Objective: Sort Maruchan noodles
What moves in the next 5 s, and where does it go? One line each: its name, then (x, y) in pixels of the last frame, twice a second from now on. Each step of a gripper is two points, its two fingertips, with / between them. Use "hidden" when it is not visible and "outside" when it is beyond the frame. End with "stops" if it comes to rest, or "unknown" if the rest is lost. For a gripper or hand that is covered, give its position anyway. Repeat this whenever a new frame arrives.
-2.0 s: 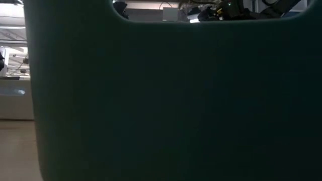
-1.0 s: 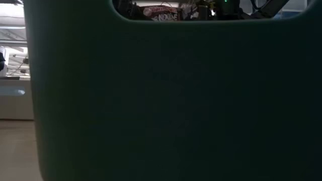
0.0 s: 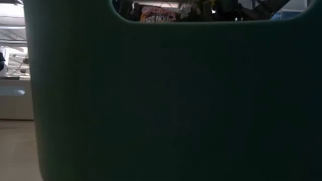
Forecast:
black Maruchan Fire Noodle packet: (158, 23) hidden hidden hidden hidden (162, 31) hidden hidden hidden hidden hidden
right gripper: (176, 20)/(178, 25) (171, 25)/(174, 29) (163, 29)/(167, 32) (155, 33)/(159, 36) (160, 32)/(169, 35) (169, 34)/(184, 37) (179, 53)/(196, 55) outside outside outside outside

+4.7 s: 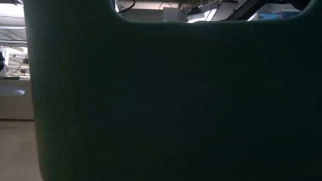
right gripper: outside (199, 43)/(204, 45) (220, 55)/(226, 57) outside outside outside outside (206, 63)/(216, 65) outside outside outside

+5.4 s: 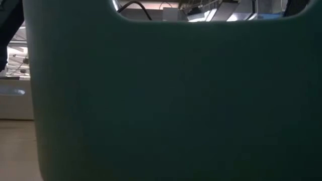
black Maruchan Fire Noodle packet: hidden hidden hidden hidden hidden hidden (182, 34) (176, 28) (168, 23) (165, 31) hidden
left gripper: outside outside (176, 75)/(181, 75) (169, 65)/(173, 67) (161, 54)/(164, 58) (158, 44)/(160, 49) (156, 34)/(158, 39) (151, 26)/(153, 31) (146, 20)/(148, 26) (142, 27)/(144, 33) (141, 45)/(151, 45)
right gripper: outside outside outside outside (219, 35)/(226, 48) (215, 33)/(221, 45) (208, 30)/(213, 41) (199, 24)/(202, 32) (191, 20)/(193, 25) (189, 28)/(191, 32) (195, 32)/(199, 36)

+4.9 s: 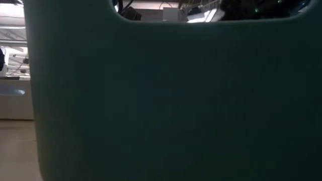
right gripper: (201, 33)/(205, 37) (169, 26)/(172, 30) (163, 33)/(167, 37) (161, 36)/(166, 39) (164, 35)/(174, 38) (176, 34)/(194, 37) (184, 49)/(201, 52) outside outside outside outside

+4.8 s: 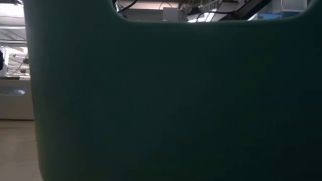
right gripper: outside (189, 38)/(194, 40) (226, 33)/(231, 35) outside outside outside outside outside (201, 43)/(216, 45) (216, 53)/(231, 57) outside

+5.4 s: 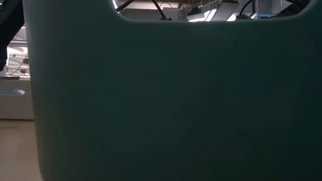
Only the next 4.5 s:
right gripper: outside outside outside outside outside (211, 45)/(216, 49) (201, 39)/(206, 43) (185, 40)/(190, 43) (183, 54)/(188, 57) outside

